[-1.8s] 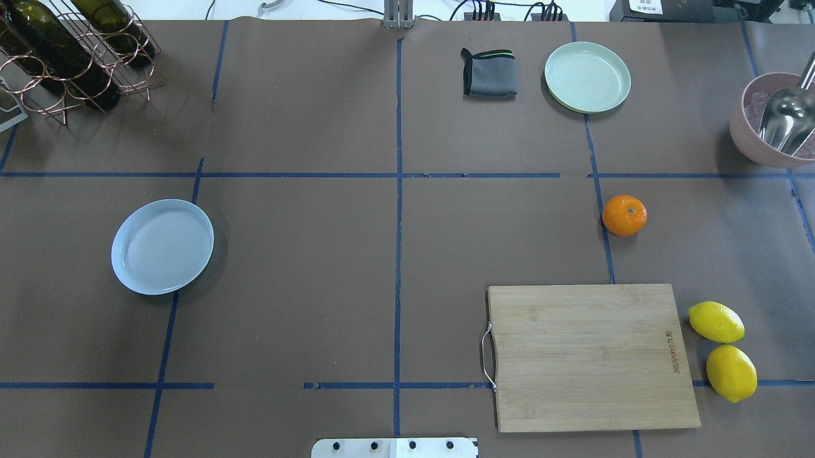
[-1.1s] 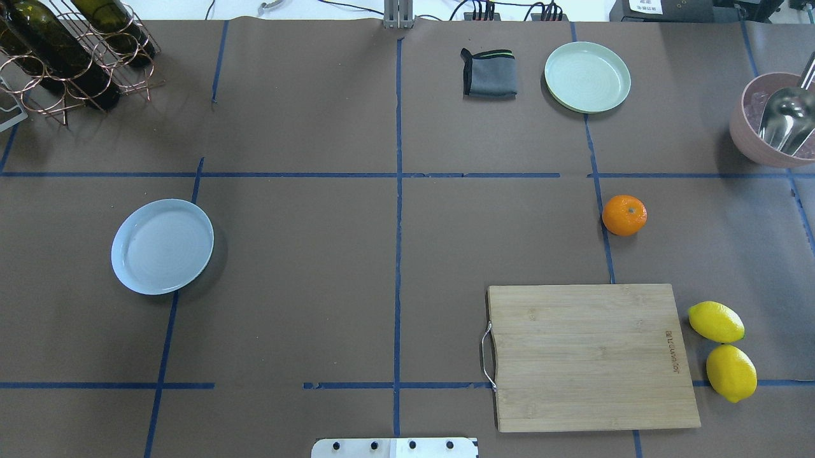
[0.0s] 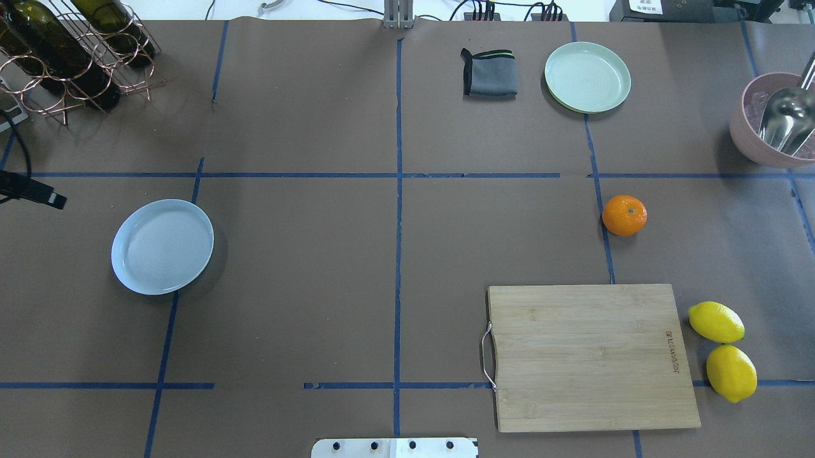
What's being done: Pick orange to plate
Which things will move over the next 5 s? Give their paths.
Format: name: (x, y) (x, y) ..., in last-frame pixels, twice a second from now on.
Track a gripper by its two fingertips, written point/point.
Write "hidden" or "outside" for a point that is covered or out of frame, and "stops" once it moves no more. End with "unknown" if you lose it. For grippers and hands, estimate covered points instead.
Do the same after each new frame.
light blue plate: (163, 247) (163, 247) (163, 247) (167, 247) (195, 243) (271, 217) (363, 226) (407, 243) stops
robot's left gripper: (23, 194)/(62, 204) (96, 225)/(137, 232) (103, 234)/(141, 241) (116, 239)/(141, 243) (149, 236)/(150, 236) (211, 208)/(212, 208) (328, 234)/(329, 234) (359, 250)/(364, 248) (339, 234)/(367, 225) (329, 223)/(360, 212) (324, 224)/(356, 213)
robot's right gripper: outside outside outside outside outside outside outside outside (779, 168)/outside (659, 182)/(702, 189) (612, 199)/(656, 209)

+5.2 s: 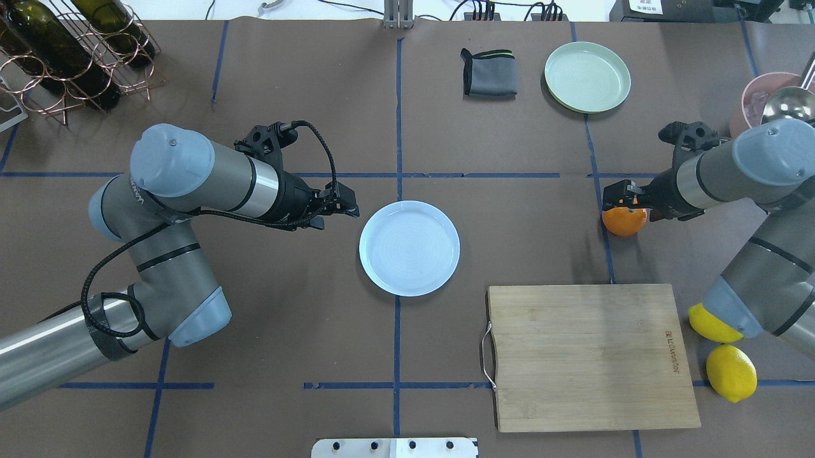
orange: (624, 215) (624, 215) (624, 215) (624, 215) (618, 215) (542, 215) (463, 235) (423, 245) (419, 240) stops
robot's left gripper: (324, 223)/(356, 212) (323, 222)/(357, 211) (319, 224)/(352, 212) (314, 225)/(347, 214) (313, 226)/(346, 214) (306, 222)/(339, 210) (274, 220)/(307, 209) (268, 222)/(301, 211) stops
robot's right gripper: (606, 205)/(649, 215) (605, 210)/(649, 219) (605, 212)/(648, 221) (603, 214)/(646, 222) (603, 215)/(640, 221) (542, 204)/(579, 214) (429, 237)/(468, 248) (401, 246)/(438, 257) (399, 237)/(436, 247) (399, 237)/(436, 247) (388, 234)/(433, 245)

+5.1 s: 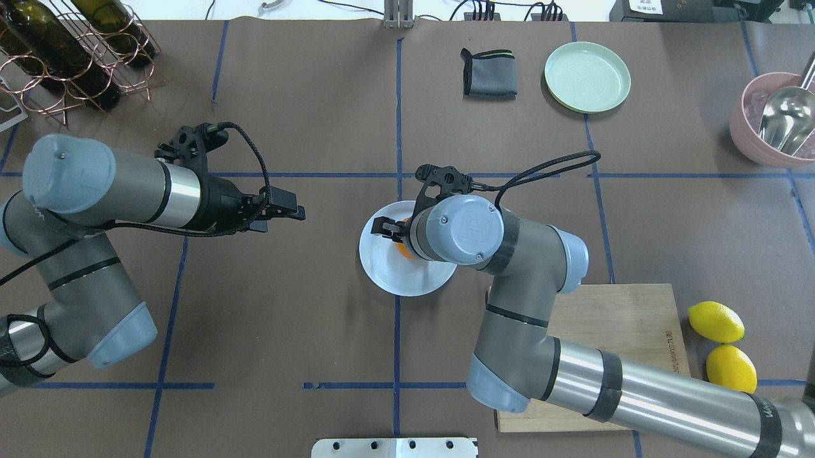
robot's left gripper: (268, 225)/(302, 214) (250, 210)/(284, 199) (107, 180)/(141, 184) outside outside outside outside outside outside outside outside
robot's right gripper: (389, 232)/(434, 244) (449, 209)/(499, 224) (608, 160)/(661, 170) (796, 133)/outside outside outside outside outside outside outside outside

